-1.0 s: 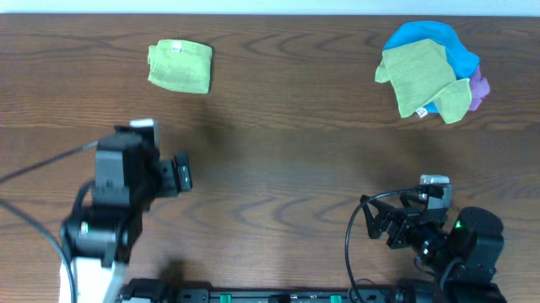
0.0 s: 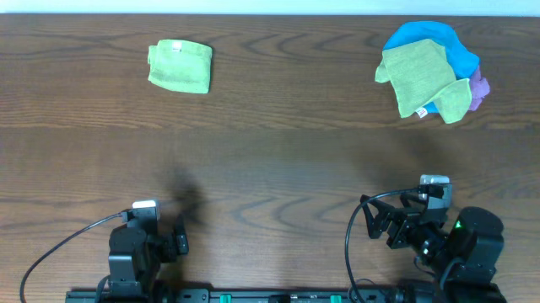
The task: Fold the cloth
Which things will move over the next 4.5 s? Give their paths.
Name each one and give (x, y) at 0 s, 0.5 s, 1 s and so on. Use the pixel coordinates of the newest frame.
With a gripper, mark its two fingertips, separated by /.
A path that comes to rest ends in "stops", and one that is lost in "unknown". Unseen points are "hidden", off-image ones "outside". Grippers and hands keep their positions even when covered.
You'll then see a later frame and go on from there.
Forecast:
robot's right gripper: (363, 197)/(399, 196) (363, 197)/(399, 196) (363, 197)/(399, 196) (363, 198)/(399, 197) (370, 208)/(412, 202) (369, 214)/(411, 209) (370, 214)/(413, 210) (376, 211)/(418, 213) stops

